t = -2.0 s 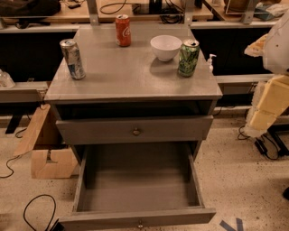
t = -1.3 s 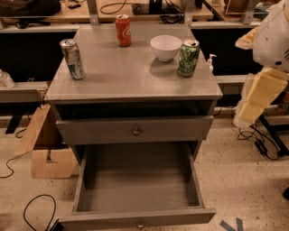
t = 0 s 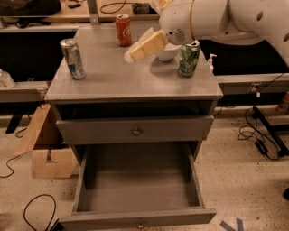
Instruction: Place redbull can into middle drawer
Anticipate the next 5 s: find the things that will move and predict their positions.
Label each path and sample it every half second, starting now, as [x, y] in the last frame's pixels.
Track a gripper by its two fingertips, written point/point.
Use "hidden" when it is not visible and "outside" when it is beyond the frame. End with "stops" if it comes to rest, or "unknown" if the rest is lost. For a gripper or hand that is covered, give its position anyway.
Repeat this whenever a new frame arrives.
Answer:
silver and blue Red Bull can: [73, 59] [73, 59] [73, 59] [73, 59] [73, 59] [73, 59] [73, 59] [75, 58] [82, 59] [89, 59] [103, 76]
robot gripper with yellow fingers: [127, 58]/[150, 2] [123, 57]/[147, 1] [110, 62]/[134, 12] [91, 71]/[115, 29] [78, 77]/[103, 42] [69, 71]/[92, 40] [58, 61]/[76, 40] [58, 53]/[72, 39] [64, 52]/[79, 37] [70, 51]/[86, 36] [84, 69]/[100, 53]

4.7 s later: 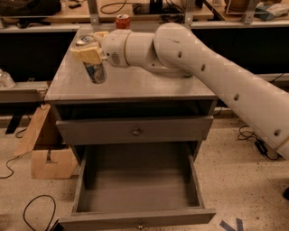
silver and blue Red Bull can: [92, 59] [109, 85] [116, 103] [118, 117] [121, 132] [122, 150] [121, 158] [119, 161] [115, 164] [111, 167] [111, 171]
robot gripper with yellow fingers: [72, 51]/[88, 36] [90, 77]/[105, 62] [98, 97]/[112, 82] [103, 112]/[113, 98] [107, 128]/[114, 114] [109, 149]/[116, 134] [110, 158]/[115, 143] [109, 161]/[113, 147] [105, 165]/[110, 151] [102, 168]/[106, 155] [102, 173]/[105, 160]

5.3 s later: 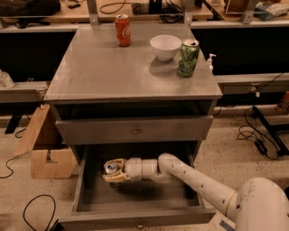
silver and blue Red Bull can: [113, 175] [115, 177] [115, 178] [114, 178] [115, 182] stops
robot gripper with yellow fingers: [103, 176]/[106, 164] [105, 179]/[110, 165] [105, 180]/[109, 166] [105, 183]/[109, 162] [107, 196]/[114, 154] [110, 196]/[118, 153] [121, 196]/[131, 151] [129, 201]/[143, 154] [133, 202]/[148, 154] [146, 192]/[162, 145] [173, 175]/[190, 129]

